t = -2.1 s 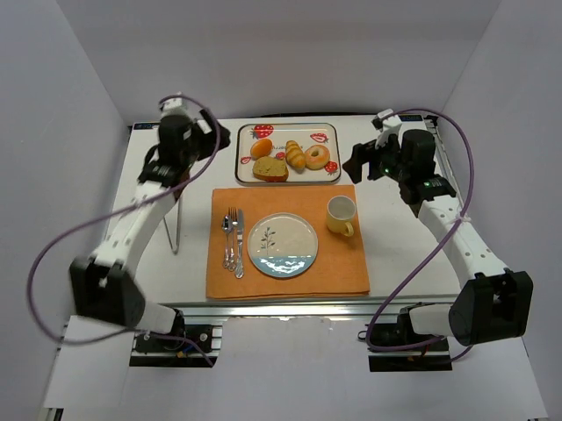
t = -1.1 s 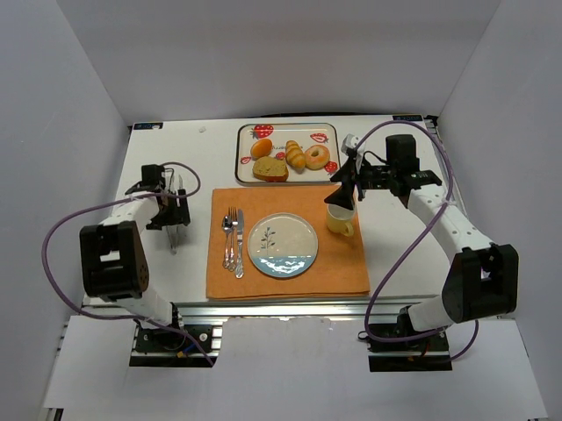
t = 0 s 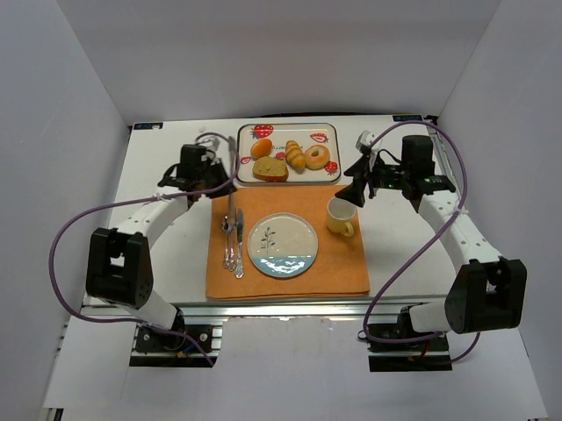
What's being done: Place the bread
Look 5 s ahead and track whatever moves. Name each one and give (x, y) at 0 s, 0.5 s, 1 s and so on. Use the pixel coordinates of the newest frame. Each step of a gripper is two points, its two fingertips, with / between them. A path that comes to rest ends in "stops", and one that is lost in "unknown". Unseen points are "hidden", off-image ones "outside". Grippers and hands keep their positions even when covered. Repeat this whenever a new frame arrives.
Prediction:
metal tongs: (231, 180) (267, 165) (273, 168) (275, 166) (278, 163) (280, 159) stops
robot's left gripper: (232, 189)/(233, 189) (267, 178)/(274, 175) (269, 175)/(278, 171) (271, 173)/(281, 168) (269, 175)/(281, 169) (272, 169)/(284, 163) stops

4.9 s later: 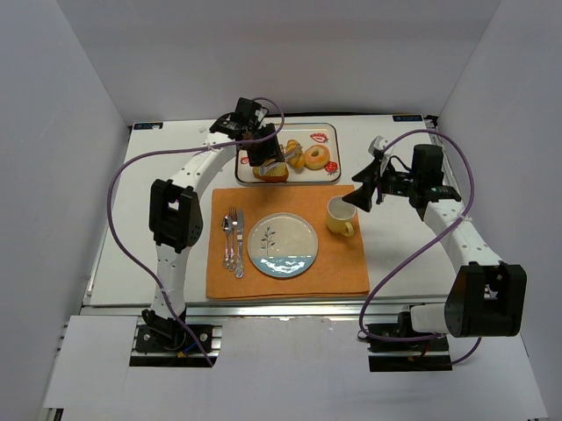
metal tongs: (281, 159) (283, 163) (283, 165) (283, 162) (283, 158) (270, 177) (257, 231) (255, 240) stops
croissant: (295, 155) (295, 154) (296, 152) (296, 150) (296, 146) (289, 162) (286, 215) (285, 227) (285, 232) stops
robot's left gripper: (270, 165)/(283, 160) (274, 169)/(286, 165) (279, 168)/(285, 166) (280, 167)/(285, 165) (279, 161)/(283, 159) (266, 177)/(271, 175) (252, 233)/(257, 231) (252, 244)/(257, 242) (251, 246)/(257, 245) (250, 246)/(259, 244) (251, 243)/(260, 241)

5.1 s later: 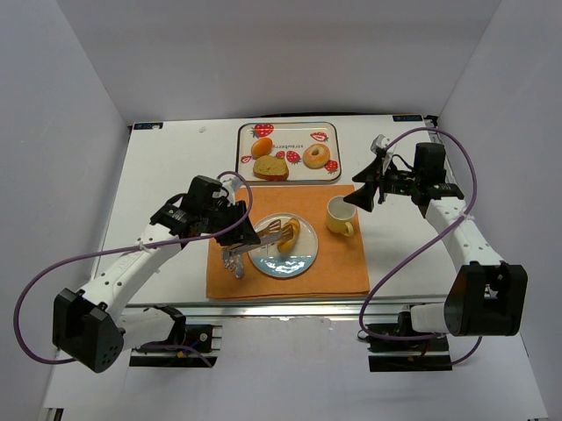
metal tongs: (258, 241) (258, 241) (258, 242) (258, 242) (258, 242) (258, 241) (259, 236) (236, 215) (201, 211) (186, 219) (170, 228)
robot's left gripper: (251, 243)/(260, 241) (250, 243)/(260, 242) (249, 245)/(260, 243) (249, 245)/(260, 243) (249, 245)/(260, 243) (249, 244)/(261, 242) (249, 242)/(261, 240) (231, 215)/(241, 214) (185, 225)/(189, 225) (170, 233)/(182, 229) (155, 227)/(178, 215)

